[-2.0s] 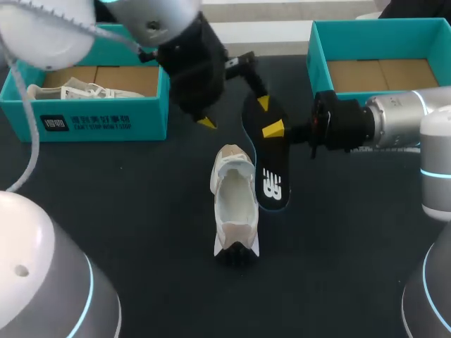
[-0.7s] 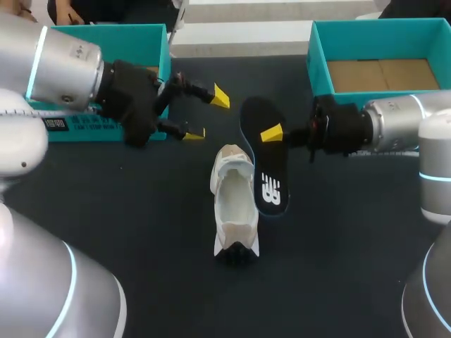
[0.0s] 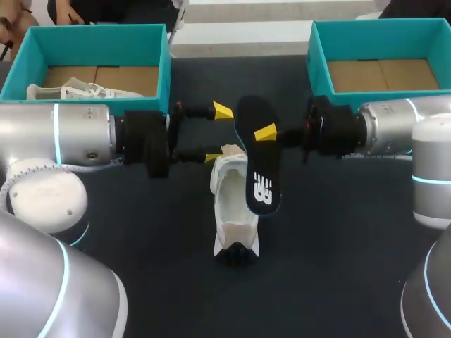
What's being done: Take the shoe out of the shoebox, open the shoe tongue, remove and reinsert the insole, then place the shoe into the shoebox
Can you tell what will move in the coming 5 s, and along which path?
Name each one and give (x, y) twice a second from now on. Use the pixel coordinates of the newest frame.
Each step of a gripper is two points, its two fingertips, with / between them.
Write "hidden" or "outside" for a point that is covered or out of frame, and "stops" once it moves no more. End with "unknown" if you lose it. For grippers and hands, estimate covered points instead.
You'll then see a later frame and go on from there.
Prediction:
black insole with white logo: (259, 154) (252, 157) (250, 156) (249, 158) (246, 157) (234, 165) (211, 172) (208, 173) stops
robot's left gripper: (231, 119)/(222, 152) (241, 121)/(239, 137) (258, 126)/(256, 138) (259, 132)/(258, 137) (254, 132)/(254, 134) (246, 140)/(246, 143) (224, 146)/(224, 149) stops
robot's right gripper: (255, 141)/(255, 142) (248, 144)/(248, 145) (246, 143)/(246, 144) (245, 143)/(245, 145) (248, 141)/(247, 154) (272, 134)/(271, 163) (292, 132)/(292, 162) (293, 131)/(293, 162) (296, 142)/(298, 157) (297, 147)/(298, 148) (305, 153)/(308, 140)

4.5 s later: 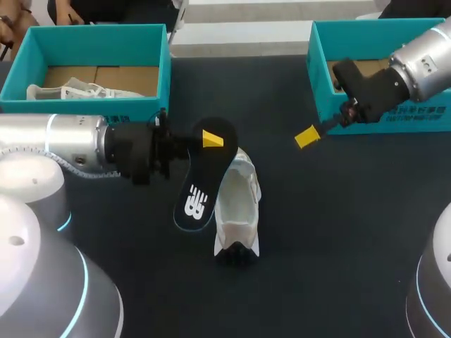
black insole with white logo: (208, 173) (208, 173) (208, 173) (202, 176) (187, 185) (187, 196) (187, 206) (189, 211) (193, 211) (197, 215) (208, 218)
robot's left gripper: (222, 147)/(222, 149) (222, 147)/(222, 149) (222, 147)/(222, 149) (221, 156)/(221, 159) (210, 176)/(210, 179) (213, 184)/(213, 187) (214, 204)/(214, 207) (220, 202)/(220, 205) (223, 201)/(223, 204) (224, 207)/(224, 210) (234, 207)/(234, 210)
robot's right gripper: (297, 147)/(298, 148) (305, 153)/(308, 140) (304, 152)/(309, 138) (300, 159)/(298, 130) (307, 172)/(295, 138) (301, 173)/(289, 138) (286, 199)/(275, 163) (275, 206)/(264, 170) (263, 213)/(259, 176) (261, 216)/(259, 179) (265, 220)/(263, 183)

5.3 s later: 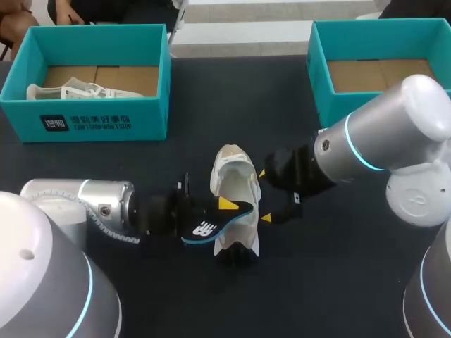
black insole with white logo: (214, 219) (220, 218) (227, 212) (231, 215) (234, 214) (234, 213) (233, 210) (233, 201) (233, 195) stops
robot's left gripper: (238, 212)/(238, 214) (238, 212)/(238, 215) (242, 206)/(242, 208) (242, 205)/(242, 207) (246, 190)/(245, 209) (244, 191)/(244, 211) (237, 209)/(237, 213) (235, 207)/(235, 210) (234, 195)/(234, 207) (233, 204)/(233, 212) (233, 207)/(232, 209)

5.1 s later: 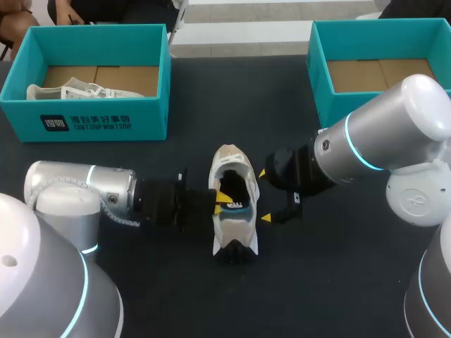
robot's left gripper: (232, 205)/(231, 206) (235, 197)/(234, 208) (239, 211)/(239, 214) (235, 210)/(235, 212) (235, 200)/(234, 212) (234, 199)/(233, 213) (229, 194)/(229, 211) (221, 177)/(217, 199) (211, 144)/(202, 163) (220, 133)/(187, 160) (222, 133)/(186, 157)
robot's right gripper: (265, 219)/(263, 183) (265, 219)/(263, 183) (265, 219)/(263, 183) (265, 219)/(263, 183) (265, 219)/(263, 183) (265, 219)/(263, 183) (265, 219)/(263, 183) (265, 219)/(263, 183) (271, 218)/(269, 181) (307, 190)/(302, 155) (332, 157)/(328, 121)

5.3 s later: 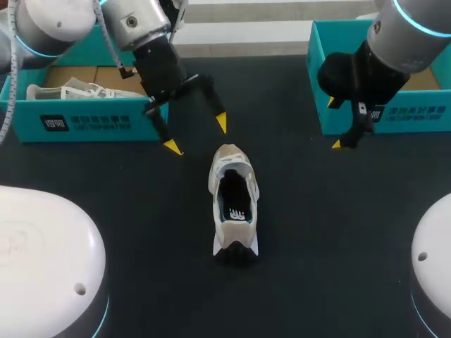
robot's left gripper: (222, 136)/(183, 156) (218, 133)/(177, 149) (216, 152)/(196, 157) (219, 180)/(218, 180) (221, 200)/(220, 200) (222, 202)/(222, 202) (235, 210)/(234, 210) (232, 221)/(232, 221) (237, 222)/(237, 223) (239, 237)/(239, 237) (237, 219)/(237, 219)
robot's right gripper: (337, 150)/(332, 113) (344, 163)/(335, 128) (350, 165)/(340, 130) stops

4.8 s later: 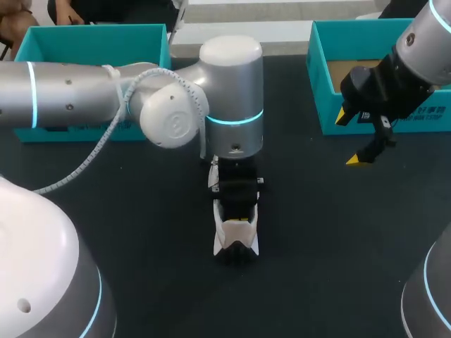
robot's left gripper: (240, 229)/(240, 229) (237, 201)/(236, 201) (226, 197)/(224, 197) (234, 195)/(219, 197) (248, 194)/(211, 199) (249, 192)/(211, 198) (252, 191)/(214, 193) (254, 177)/(216, 181) (240, 167)/(217, 169) (236, 188)/(219, 189) (241, 189)/(226, 191)

